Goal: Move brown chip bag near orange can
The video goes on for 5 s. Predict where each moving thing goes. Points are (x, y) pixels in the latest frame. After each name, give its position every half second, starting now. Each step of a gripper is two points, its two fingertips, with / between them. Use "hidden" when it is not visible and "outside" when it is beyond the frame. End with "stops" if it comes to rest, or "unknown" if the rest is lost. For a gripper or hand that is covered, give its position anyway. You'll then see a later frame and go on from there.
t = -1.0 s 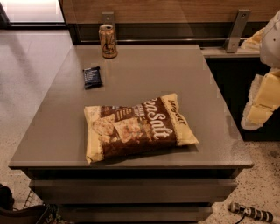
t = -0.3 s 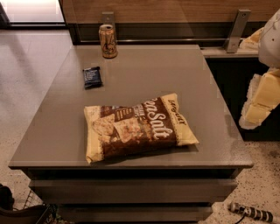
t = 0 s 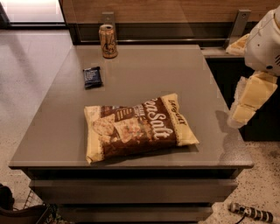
brown chip bag: (138, 129) (138, 129) (138, 129) (138, 129) (138, 129) (137, 130) (134, 132) (134, 131) (134, 129) (151, 115) (179, 84)
robot gripper with yellow fingers: (234, 125)/(227, 51) (210, 125)/(196, 60) (189, 127)/(171, 69) (170, 138)/(156, 80) (155, 152)/(147, 92) (145, 159)/(141, 103) (138, 153)/(140, 114) (138, 150)/(140, 115) (138, 146)/(140, 116) (154, 128)/(155, 101) (181, 97)/(182, 73)

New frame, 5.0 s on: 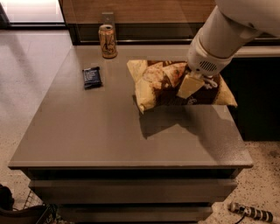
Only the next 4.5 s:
brown chip bag: (179, 84) (190, 64) (201, 45) (200, 39) (189, 37) (174, 38) (164, 38) (159, 36) (153, 37) (154, 37)
robot gripper with yellow fingers: (181, 97)/(182, 73) (191, 78)/(192, 54) (201, 59)/(202, 36) (200, 53)/(201, 31) (189, 50)/(190, 30) (175, 50)/(175, 32) (165, 48)/(166, 31) (160, 46)/(161, 30) (154, 48)/(154, 31) (155, 48)/(155, 31)

